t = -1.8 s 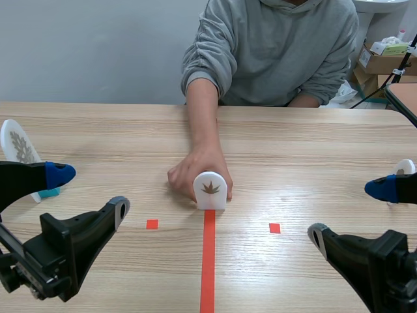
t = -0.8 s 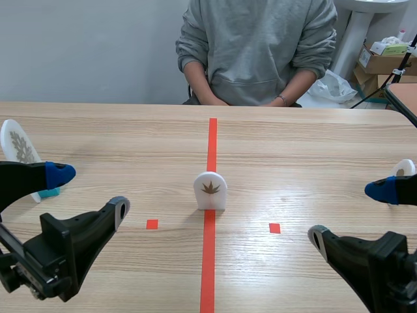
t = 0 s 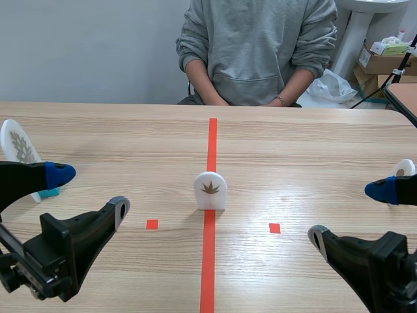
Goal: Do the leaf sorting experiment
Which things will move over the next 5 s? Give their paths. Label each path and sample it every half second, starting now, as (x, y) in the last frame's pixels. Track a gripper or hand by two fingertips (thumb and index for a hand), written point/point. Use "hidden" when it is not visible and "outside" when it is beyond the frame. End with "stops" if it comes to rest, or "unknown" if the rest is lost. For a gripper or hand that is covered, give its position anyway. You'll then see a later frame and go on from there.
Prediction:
hand on the left: (231, 108)/(228, 115) (233, 106)/(229, 113) (228, 103)/(224, 110) (219, 98)/(215, 106) (220, 99)/(215, 106) (219, 99)/(215, 106) (217, 101)/(210, 107) (216, 102)/(207, 107) outside outside outside
robot's right gripper: (320, 225)/(373, 190) (320, 225)/(373, 190) (320, 225)/(373, 190) (320, 225)/(373, 190) (324, 222)/(371, 192) (285, 214)/(317, 173) (260, 194)/(285, 152) (212, 202)/(234, 162) (197, 207)/(220, 167) (196, 203)/(214, 171) (200, 192)/(208, 178)

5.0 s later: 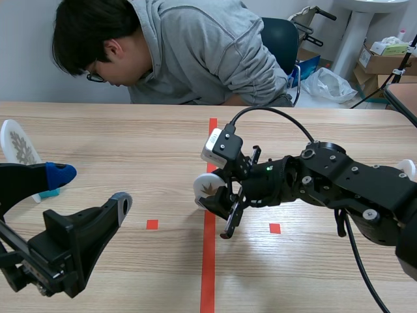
white maple leaf card: (210, 192) (210, 196) (214, 185) (288, 165) (366, 156) (399, 178) (388, 182) (384, 187) (384, 191) stops
hand on the right: outside outside (255, 109)/(251, 116) (260, 83)/(258, 88) (207, 49)/(200, 62) (212, 40)/(207, 48) outside outside outside outside outside
robot's right gripper: (200, 192)/(208, 178) (204, 186)/(205, 184) (209, 173)/(210, 171) (288, 153)/(291, 152) (372, 143)/(375, 143) (401, 162)/(405, 163) (388, 170)/(391, 171) (383, 178)/(400, 181) (359, 169)/(406, 177) (361, 151)/(413, 149) (330, 168)/(380, 149)

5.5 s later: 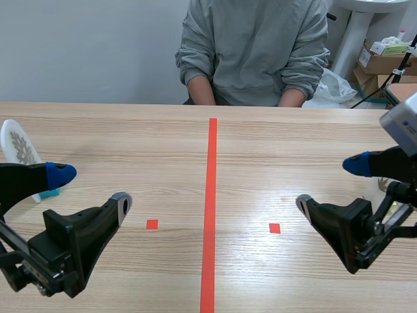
white ginkgo leaf card: hidden hidden hidden (212, 164) (211, 176) (209, 189) (208, 192) stops
hand on the left: outside outside outside (225, 163)/(192, 175) (249, 97)/(235, 104) (275, 25)/(281, 28) (266, 2)/(275, 5) (262, 4)/(268, 11) (263, 5)/(268, 12) (262, 7)/(267, 16) (262, 10)/(265, 20)
robot's right gripper: (304, 193)/(348, 162) (288, 190)/(331, 156) (293, 200)/(334, 167) (293, 206)/(333, 173) (293, 205)/(333, 172) (293, 205)/(333, 172) (293, 205)/(333, 172) (294, 209)/(333, 175) (295, 207)/(335, 174) (303, 216)/(343, 187) (307, 192)/(337, 161)

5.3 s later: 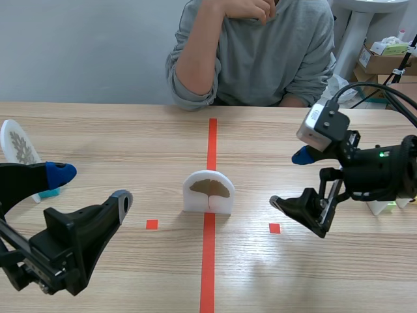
white ginkgo leaf card: (208, 192) (208, 192) (208, 192) (208, 192) (208, 193) (217, 192) (274, 176) (331, 161) (341, 177) (351, 192) (354, 198)
hand on the left: (262, 12)/(265, 23) (259, 10)/(263, 20) (265, 19)/(269, 31) (269, 25)/(272, 38) (269, 25)/(273, 37) (267, 22)/(271, 34) (264, 21)/(272, 30) (262, 19)/(272, 26) (270, 23)/(278, 26) (278, 26)/(285, 25) outside
robot's right gripper: (274, 193)/(296, 157) (231, 182)/(251, 148) (199, 199)/(219, 165) (191, 203)/(210, 173) (199, 193)/(205, 184) (201, 189)/(202, 187) (234, 162)/(237, 161) (330, 152)/(333, 152) (360, 181)/(362, 182) (346, 186)/(379, 190) (330, 181)/(374, 183)

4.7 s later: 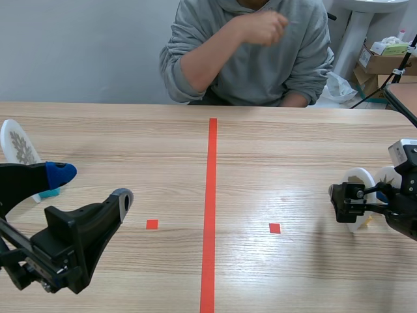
white fern leaf card: hidden hidden hidden hidden (227, 115) (227, 70) (208, 177) (208, 217) (208, 230) stops
hand on the left: (280, 27)/(287, 25) outside outside outside (222, 108)/(216, 116) (225, 75)/(228, 87) (225, 178)/(196, 190) (228, 215)/(194, 225) (223, 204)/(190, 212) (196, 126)/(169, 128) outside
robot's left gripper: (74, 173)/(123, 191) (74, 173)/(123, 191) (74, 173)/(123, 191) (74, 173)/(123, 191) (74, 173)/(123, 191) (74, 173)/(123, 191) (74, 173)/(122, 191) (72, 172)/(121, 190) (62, 188)/(110, 202) (61, 181)/(110, 196) (60, 178)/(109, 192)
robot's right gripper: (338, 186)/(381, 190) (326, 167)/(369, 167) (334, 155)/(377, 140) (322, 203)/(362, 169) (317, 216)/(353, 170) stops

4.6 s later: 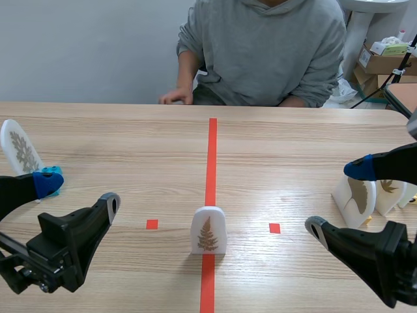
hand on the left: (188, 104)/(163, 104) outside outside outside outside (156, 75)/(145, 72) (7, 130)/(0, 124) outside outside outside outside
robot's left gripper: (61, 181)/(110, 196) (60, 178)/(109, 192) (60, 178)/(109, 192) (60, 178)/(109, 192) (78, 183)/(113, 209) (117, 198)/(139, 232) (163, 215)/(182, 257) (176, 216)/(199, 253) (198, 213)/(225, 248) (200, 214)/(227, 251) (211, 227)/(215, 232)

